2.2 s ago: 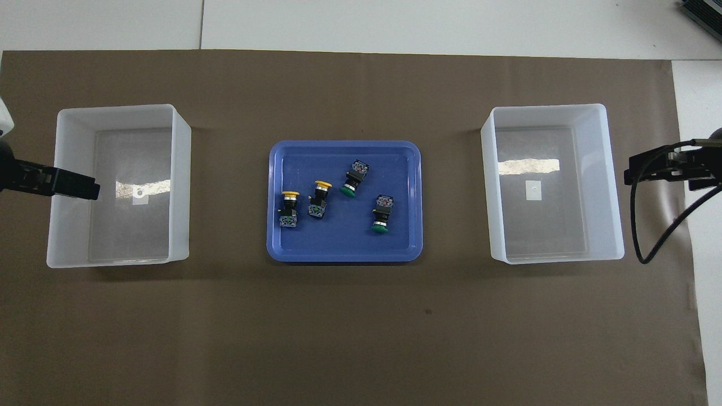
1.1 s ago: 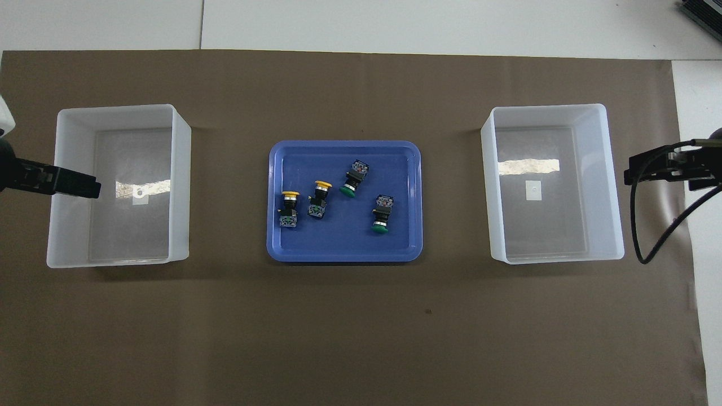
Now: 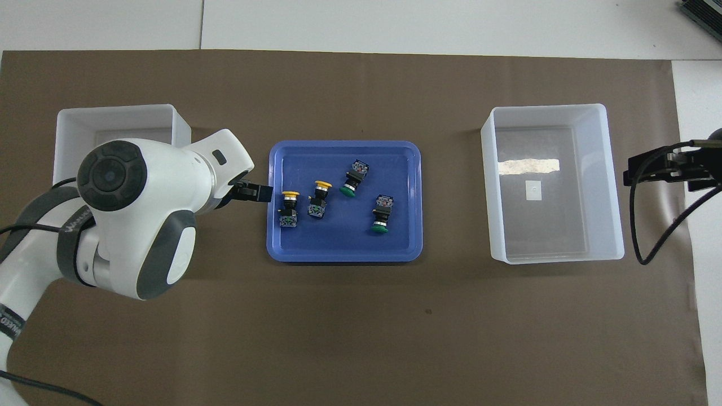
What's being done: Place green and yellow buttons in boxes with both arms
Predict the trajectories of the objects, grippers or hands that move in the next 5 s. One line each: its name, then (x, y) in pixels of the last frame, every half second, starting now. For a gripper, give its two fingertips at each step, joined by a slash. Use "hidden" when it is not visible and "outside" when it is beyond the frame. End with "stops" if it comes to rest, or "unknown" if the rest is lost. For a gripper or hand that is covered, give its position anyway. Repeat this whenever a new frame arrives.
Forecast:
yellow push button: (289, 209) (289, 209) hidden hidden hidden hidden (203, 152) (134, 129) (102, 132) (112, 142) (142, 143)
robot's left gripper: (265, 190)/(221, 182) (295, 205)/(254, 198) (307, 217)/(268, 211) (318, 221)/(281, 217) (310, 223)/(288, 221) (288, 209)/(270, 209) (218, 168)/(198, 169) (147, 149)/(126, 150) (113, 152)/(93, 151) (128, 161)/(111, 159) (155, 157)/(139, 154)
robot's right gripper: (690, 183)/(629, 178) (690, 184)/(629, 179) (684, 192)/(624, 187) (682, 197)/(622, 192) (680, 199)/(621, 194) (679, 197)/(620, 192) (576, 187)/(522, 180) (450, 185)/(407, 174) (414, 200)/(374, 190) (405, 218)/(368, 211) (394, 221)/(376, 218)

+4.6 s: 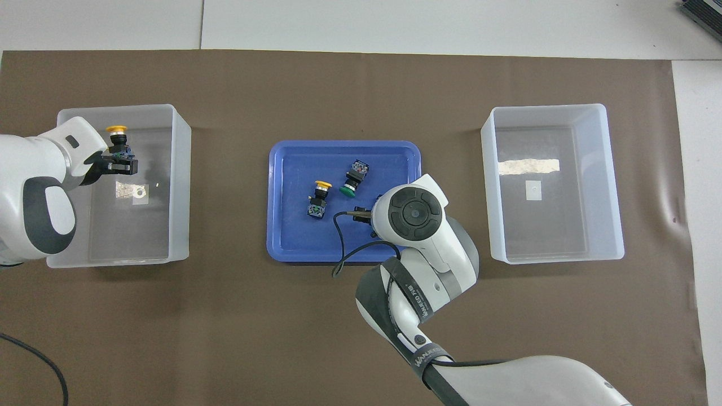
yellow push button: (120, 144) (151, 143) (159, 142) (159, 142) hidden (159, 142) stops
yellow push button: (319, 200) (319, 200) (319, 200) (319, 200) (319, 200) (319, 200) hidden (282, 170) (233, 148) (156, 124) (103, 126)
green push button: hidden hidden (459, 168) (523, 158) (555, 153) (547, 158) stops
robot's left gripper: (136, 161)/(119, 159) (161, 156)/(144, 154) (166, 146)/(126, 139) (156, 134)/(111, 127) (262, 151)/(220, 144) (323, 193)/(284, 183) (339, 209)/(305, 200) (319, 192)/(302, 189) (245, 152)/(226, 151) (166, 130)/(146, 129) (109, 137)/(89, 135)
robot's right gripper: (401, 221)/(368, 216) (391, 220)/(378, 218) (423, 195)/(409, 191) (539, 160)/(523, 158) (562, 159)/(548, 158) (553, 164)/(540, 163) (567, 162)/(530, 161) (563, 145)/(520, 146) (488, 153)/(445, 144) (422, 161)/(381, 149) (376, 175)/(337, 167)

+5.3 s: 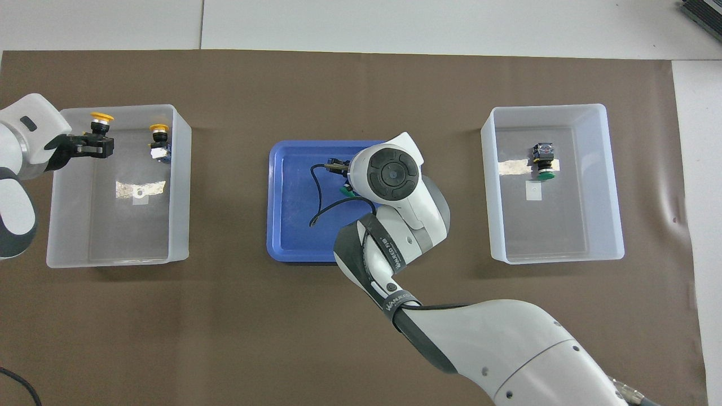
yellow push button: (98, 132) (116, 150) (124, 148) (133, 149) stops
green push button: (354, 178) (357, 176) (383, 164) (491, 149) (550, 177) (538, 205) stops
robot's left gripper: (111, 141)/(91, 139) (129, 158)/(111, 157) (136, 152)/(119, 152) (142, 149)/(115, 150) (133, 137)/(92, 137) (133, 154)/(88, 149) (119, 170)/(65, 161) (94, 159)/(32, 147) (96, 152)/(35, 142) (92, 159)/(30, 149) (91, 159)/(29, 150)
robot's right gripper: (378, 175)/(341, 167) (371, 180)/(349, 175) (391, 164)/(371, 159) (511, 144)/(489, 142) (558, 173)/(538, 174) (545, 203)/(527, 205) (559, 197)/(520, 199) (588, 174)/(542, 172) (650, 169)/(594, 165) (700, 174)/(636, 170) (687, 179)/(625, 175)

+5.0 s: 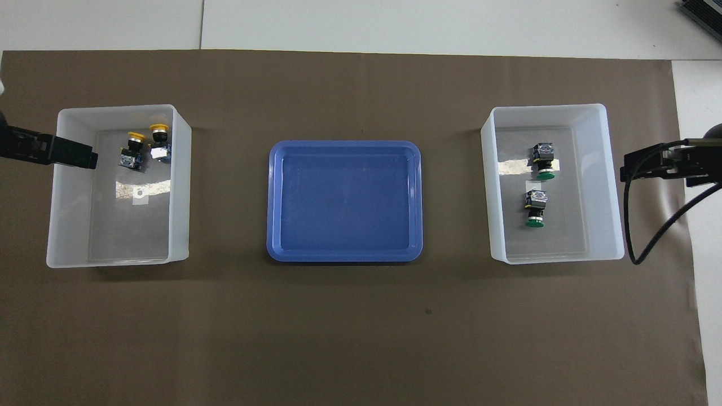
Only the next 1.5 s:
robot's left gripper: (92, 159)/(29, 150) (89, 159)/(27, 150) (90, 159)/(28, 150) (89, 176)/(27, 169)

